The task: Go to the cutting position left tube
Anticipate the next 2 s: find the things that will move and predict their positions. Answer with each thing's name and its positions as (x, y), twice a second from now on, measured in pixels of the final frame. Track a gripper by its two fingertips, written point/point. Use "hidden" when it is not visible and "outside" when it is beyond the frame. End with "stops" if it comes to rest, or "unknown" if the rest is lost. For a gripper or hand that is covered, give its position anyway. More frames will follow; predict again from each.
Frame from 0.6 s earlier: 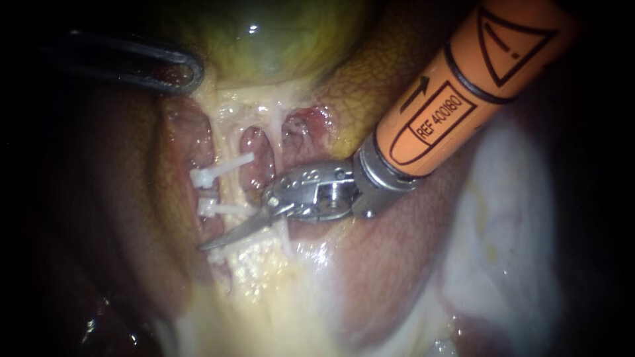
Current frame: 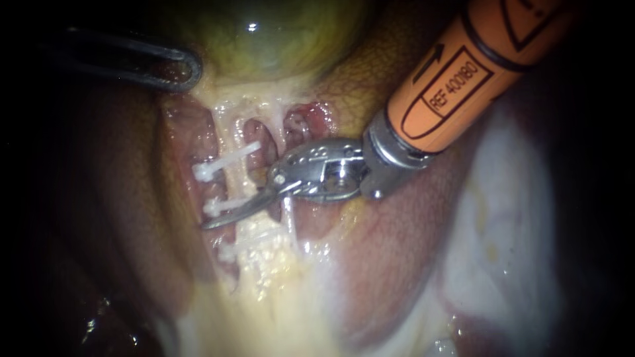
pale tissue tube with white clips: (237, 182) (238, 182) (235, 183) (227, 182) (221, 181)
right gripper: (200, 227)/(205, 179) (205, 217)/(198, 176) (204, 220)/(182, 180) (188, 222)/(159, 180) (177, 223)/(146, 180)

